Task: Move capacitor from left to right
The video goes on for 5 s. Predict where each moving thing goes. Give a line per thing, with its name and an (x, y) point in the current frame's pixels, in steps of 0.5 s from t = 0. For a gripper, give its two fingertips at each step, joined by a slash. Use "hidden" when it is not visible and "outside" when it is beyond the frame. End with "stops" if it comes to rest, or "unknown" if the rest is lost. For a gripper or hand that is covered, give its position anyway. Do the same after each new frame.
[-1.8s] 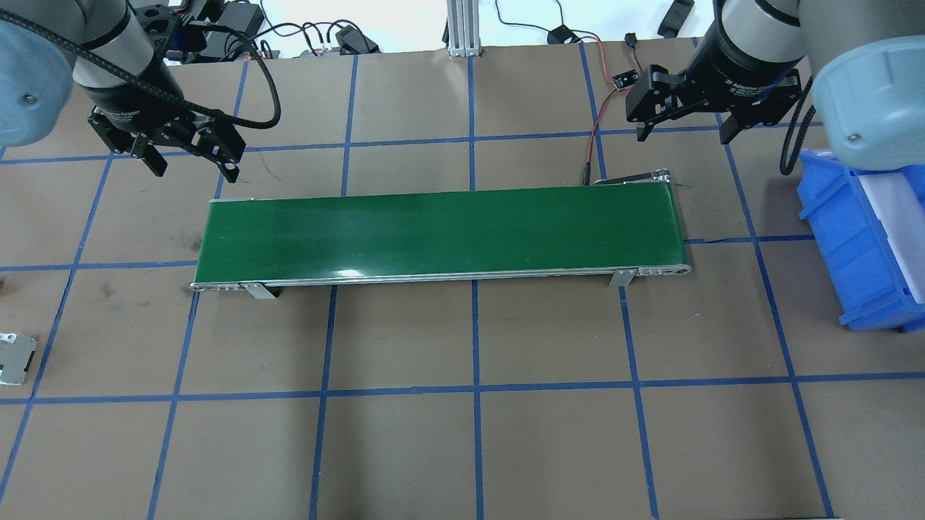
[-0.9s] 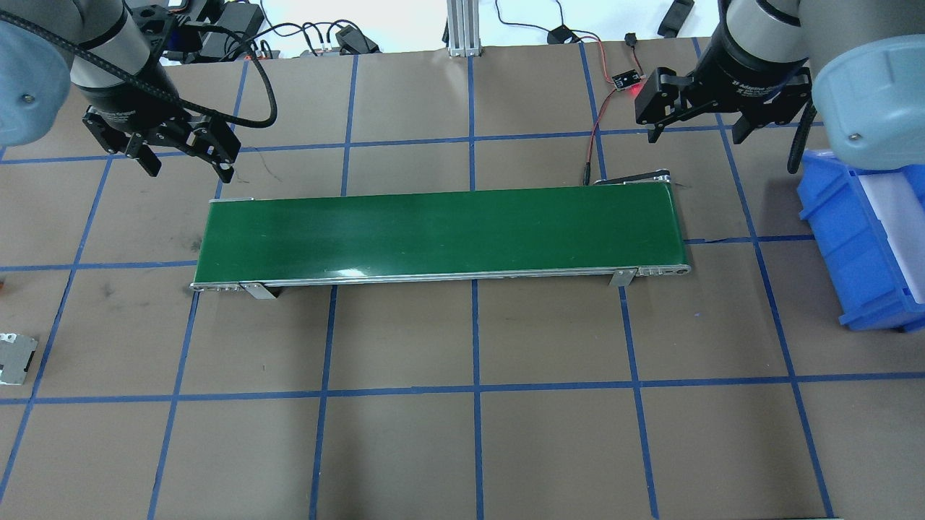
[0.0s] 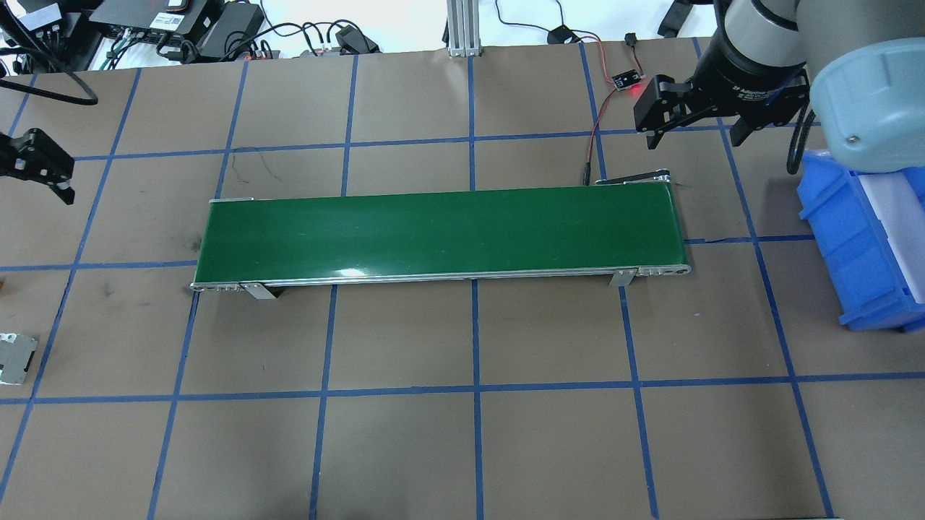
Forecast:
robot's left gripper: outside/(68, 200) outside outside outside outside outside outside outside outside outside outside

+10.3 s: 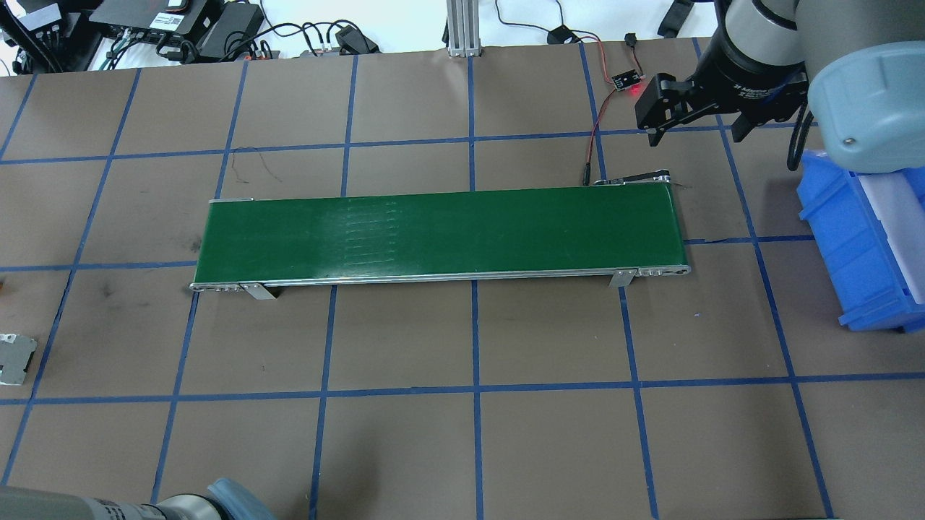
dark cylindrical capacitor: hidden (82, 225) (178, 221) (225, 227) (241, 227) (251, 225) (260, 223) (266, 224) (278, 225) (304, 224) (331, 223)
robot's left gripper: outside (73, 224)/(97, 219) (178, 219)/(200, 215) (220, 234)/(241, 229) (241, 221)/(261, 218) (255, 221)/(275, 220) (257, 221)/(276, 221) (260, 224)/(279, 224) (235, 224)/(284, 224) (199, 191)/(259, 191) (173, 168)/(238, 169)

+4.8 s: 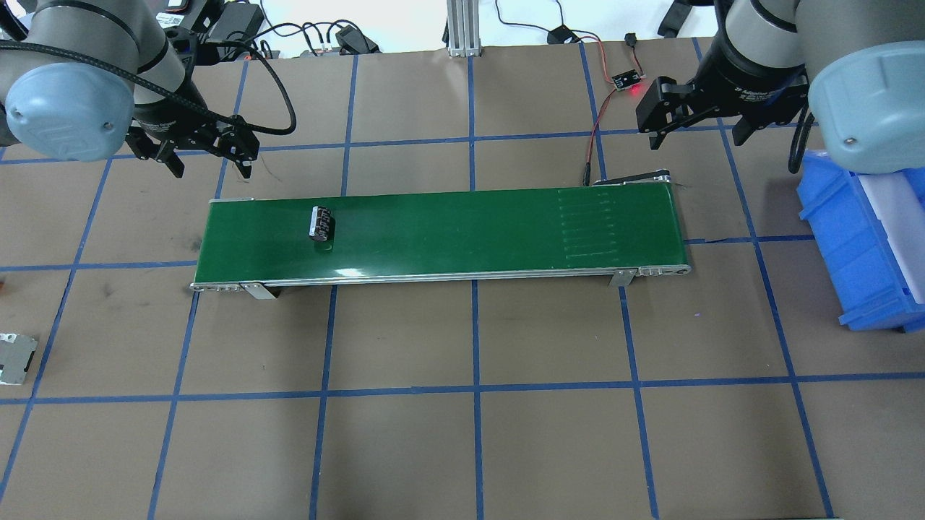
dark cylindrical capacitor: (321, 224) (344, 222) (365, 221) (387, 220) (410, 219) (433, 218) (457, 217) (480, 216) (502, 215) (524, 215) (547, 214)
robot's left gripper: (182, 173)/(246, 173) (170, 163)/(237, 163) (189, 169)/(256, 164) (205, 199)/(270, 191) (192, 200)/(259, 194) stops
robot's right gripper: (657, 141)/(734, 138) (648, 162)/(723, 159) (640, 178)/(711, 174) (628, 189)/(691, 186) (595, 192)/(652, 194) (579, 194)/(634, 198) (571, 197)/(624, 203) (568, 199)/(621, 206) (567, 205)/(619, 212) stops

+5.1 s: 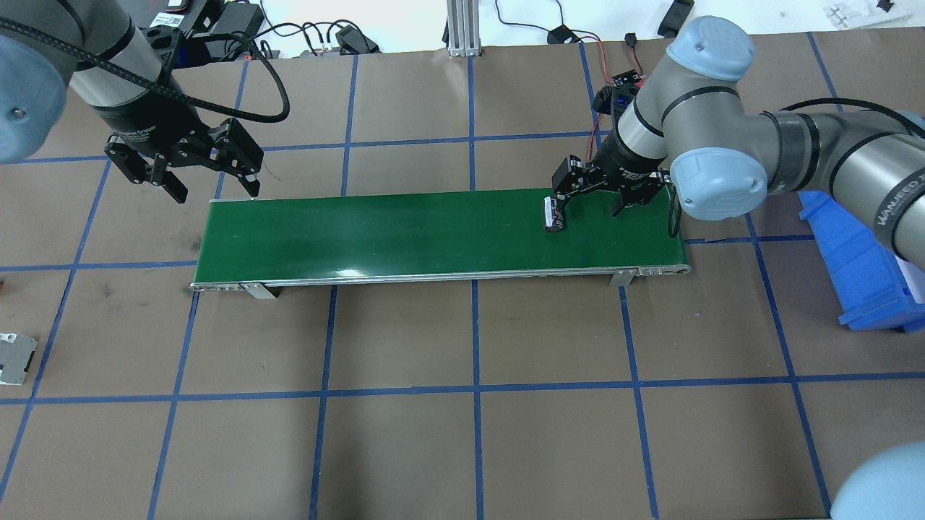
dark cylindrical capacitor: (554, 214) (577, 212) (610, 198) (643, 184) (685, 171) (830, 181) (918, 196) (909, 220) (892, 227) (884, 227) (879, 227)
robot's right gripper: (564, 203)/(612, 210) (561, 203)/(607, 210) (570, 213)/(599, 217) (592, 201)/(611, 203) (679, 170)/(702, 168) (828, 172)/(853, 168) outside (921, 227)/outside (881, 231)/(900, 229) (871, 237)/(888, 235) (876, 226)/(903, 223)

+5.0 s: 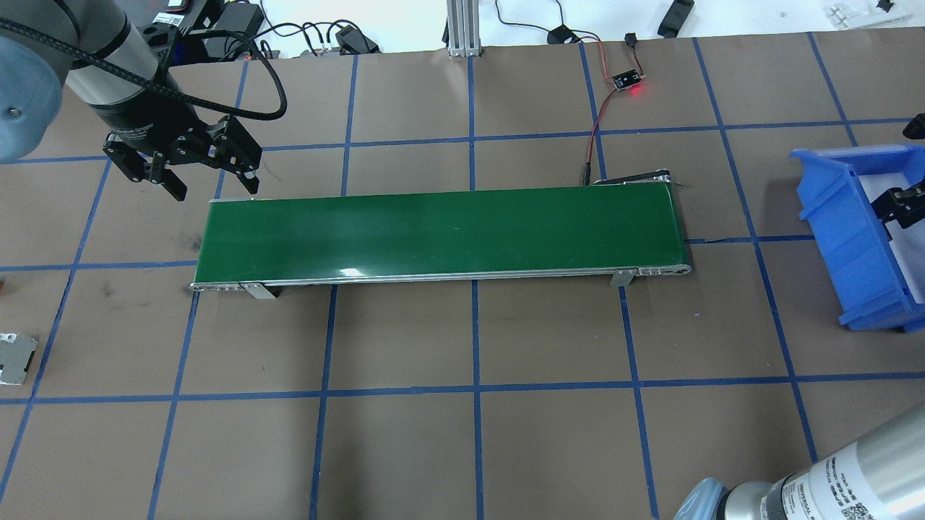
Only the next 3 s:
robot's left gripper: (187, 196)/(255, 189) (187, 197)/(254, 190) (186, 197)/(254, 190) (185, 196)/(253, 189) (171, 194)/(243, 188) (143, 201)/(220, 196) (140, 201)/(218, 197)
robot's right gripper: (876, 225)/(904, 222) (915, 186)/outside outside (859, 111)/outside (723, 109)/(800, 112) (645, 132)/(720, 136) (622, 141)/(695, 144)

